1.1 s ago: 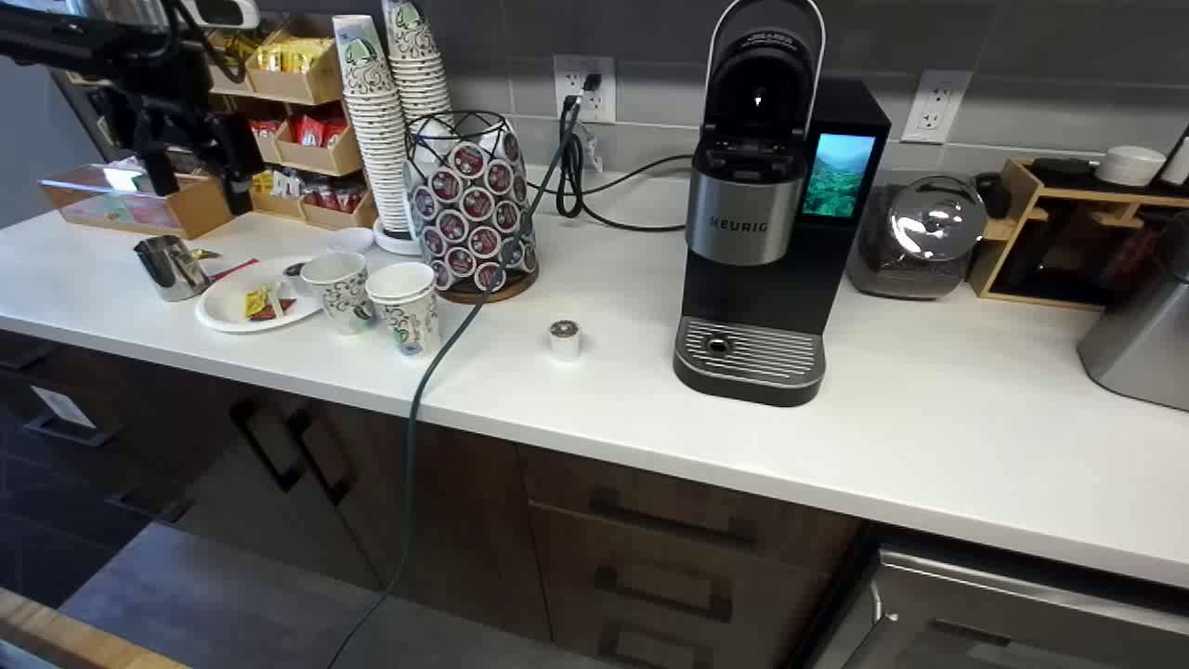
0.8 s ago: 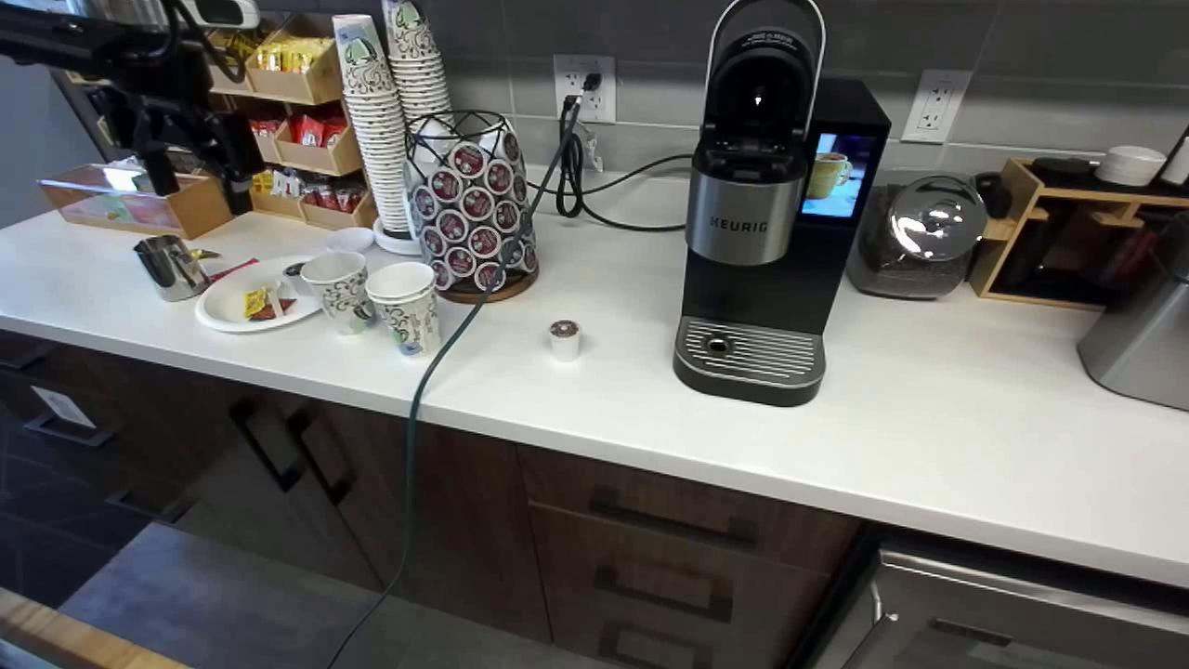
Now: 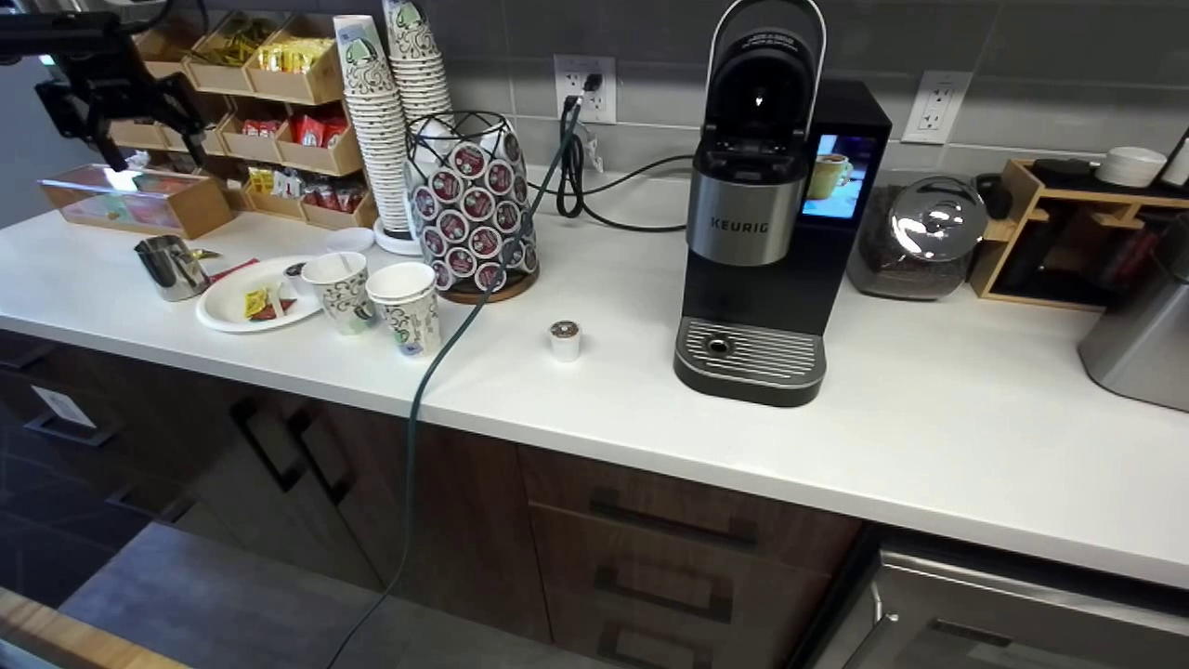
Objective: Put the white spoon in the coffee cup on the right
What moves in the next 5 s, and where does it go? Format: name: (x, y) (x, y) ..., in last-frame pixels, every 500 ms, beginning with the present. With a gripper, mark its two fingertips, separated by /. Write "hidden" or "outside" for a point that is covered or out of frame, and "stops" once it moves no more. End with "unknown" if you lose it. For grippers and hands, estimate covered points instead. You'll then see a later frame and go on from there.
white plastic spoon: (275, 295) (275, 295) (275, 295) (275, 295) (275, 295) (275, 296) (274, 297) (272, 296) (260, 270) (249, 244) (259, 219)
gripper: (203, 164)/(128, 172) (242, 218)/(173, 227) (253, 240)/(188, 247) (278, 277)/(219, 282) (280, 292)/(234, 296) (285, 291)/(251, 295) (287, 294)/(263, 297) (282, 297)/(273, 298) (270, 275)/(261, 276) (252, 238)/(244, 239) (274, 216)/(267, 215)

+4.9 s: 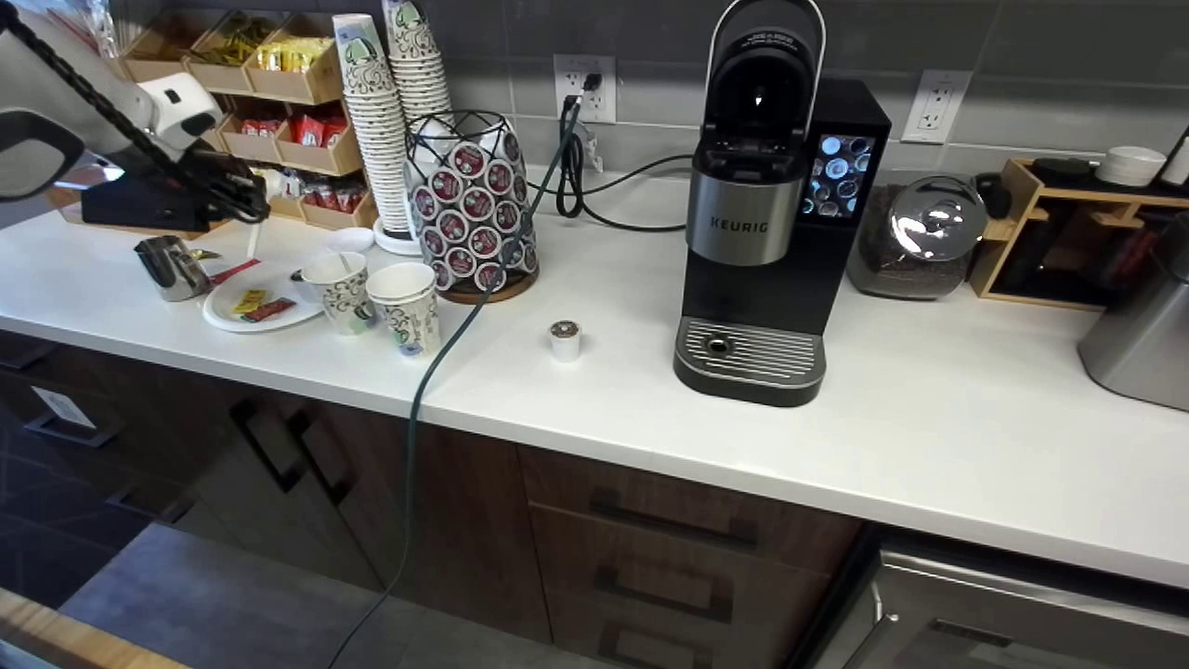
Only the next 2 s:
white plastic spoon: (255, 221) (288, 207) (325, 201) (340, 239) (347, 251)
gripper: (265, 214)/(257, 214) (290, 211)/(283, 210) (327, 207)/(320, 205) (348, 235)/(342, 231) (361, 239)/(336, 220)

